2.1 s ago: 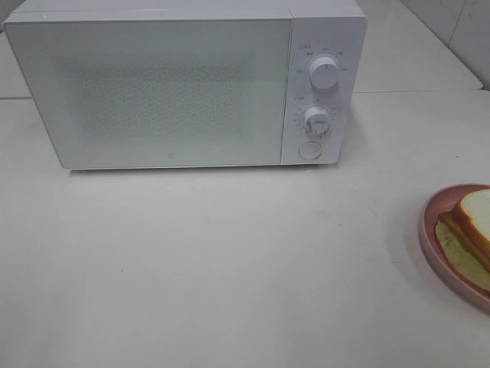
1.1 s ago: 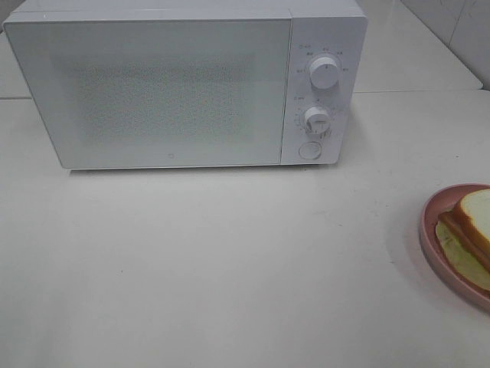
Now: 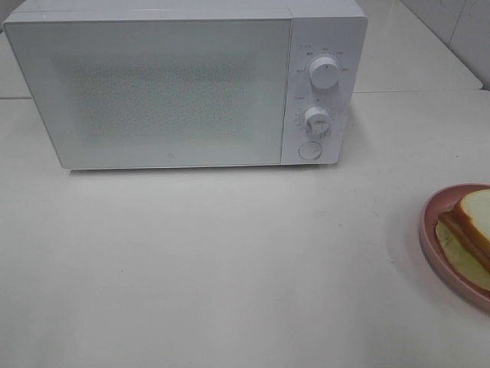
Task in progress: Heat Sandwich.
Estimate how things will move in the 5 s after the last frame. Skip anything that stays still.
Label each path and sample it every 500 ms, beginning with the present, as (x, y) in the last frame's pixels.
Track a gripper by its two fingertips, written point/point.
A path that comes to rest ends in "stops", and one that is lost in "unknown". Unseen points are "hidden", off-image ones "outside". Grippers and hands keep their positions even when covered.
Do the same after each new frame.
black robot gripper: outside outside outside (430, 102)/(436, 101) (377, 133)/(384, 132) (346, 155)/(353, 154) (340, 163)/(346, 161) (346, 158)/(351, 153) (362, 163)/(363, 157) (365, 177)/(365, 171) (352, 189)/(352, 182)

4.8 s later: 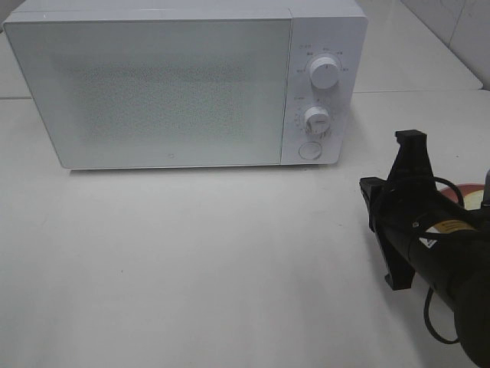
white microwave door: (157, 93) (157, 93) (157, 93) (157, 93) (157, 93) (157, 93) (157, 93) (148, 114) (114, 158) (86, 178) (80, 182)
black robot gripper: (363, 186)/(363, 180) (341, 187)/(341, 180) (326, 169)/(326, 163) (315, 157)/(315, 151) (313, 156)/(313, 150) (311, 155)/(311, 149) (309, 154)/(309, 148) stops

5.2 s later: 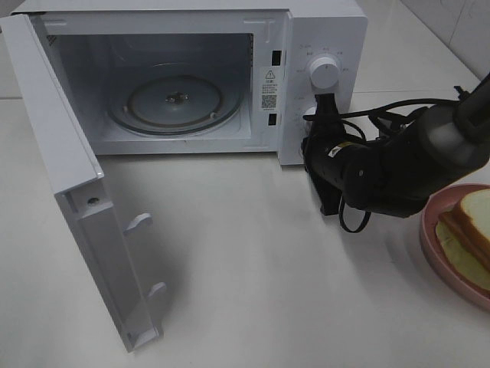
black robot gripper: (306, 149)/(306, 143) (309, 167)/(307, 161) (306, 197)/(302, 194) (322, 244)/(316, 242) (369, 266)/(359, 267) (431, 250)/(415, 255) (448, 242)/(417, 256) (451, 246)/(411, 266) (449, 259)/(411, 286) (448, 260)/(408, 288) (448, 261)/(406, 290)

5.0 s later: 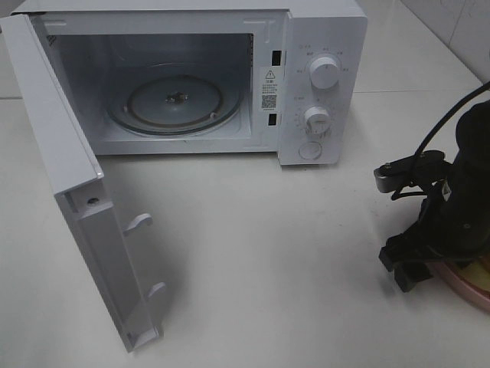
pink plate with sandwich: (470, 246) (471, 248) (473, 247) (478, 235) (484, 220) hidden (482, 199) (463, 204) (439, 201) (411, 198) (381, 195)
black robot gripper: (448, 261)/(406, 290) (444, 269)/(430, 280) (445, 271)/(437, 278) (457, 267)/(449, 274) (472, 262)/(464, 269) (486, 254)/(479, 258) (488, 247)/(482, 252) (469, 240)/(464, 247) (447, 242)/(442, 248) (426, 244)/(421, 251) (407, 246)/(402, 253)

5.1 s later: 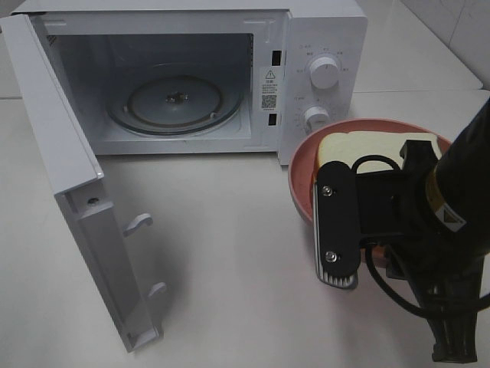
pink plate with sandwich: (375, 194) (340, 193) (314, 190) (299, 189) (298, 193) (303, 194) (291, 189) (257, 175) (220, 162) (202, 146) (188, 133)
black robot gripper: (403, 247)/(398, 254) (385, 241)/(380, 248) (371, 233)/(365, 240) (362, 228)/(356, 235) (367, 223)/(362, 230) (377, 216)/(372, 223) (364, 209)/(359, 216) (323, 196)/(318, 203) (278, 185)/(273, 192) (254, 170)/(250, 176) (235, 157)/(230, 163)

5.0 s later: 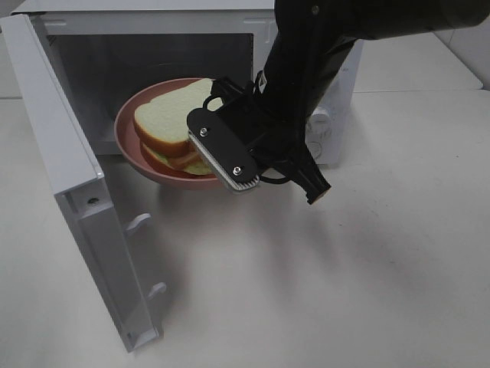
pink plate with sandwich: (188, 133) (181, 129) (176, 126) (174, 115) (170, 105) (166, 101) (168, 100) stops
black robot gripper: (235, 157)/(230, 163) (225, 154)/(220, 160) (216, 152)/(211, 158) (206, 141)/(201, 146) (194, 131)/(190, 136) (184, 128)/(180, 133) (183, 126)/(178, 131) (183, 124)/(179, 130) (181, 119)/(179, 132) (180, 112)/(180, 138) (180, 110)/(181, 140)

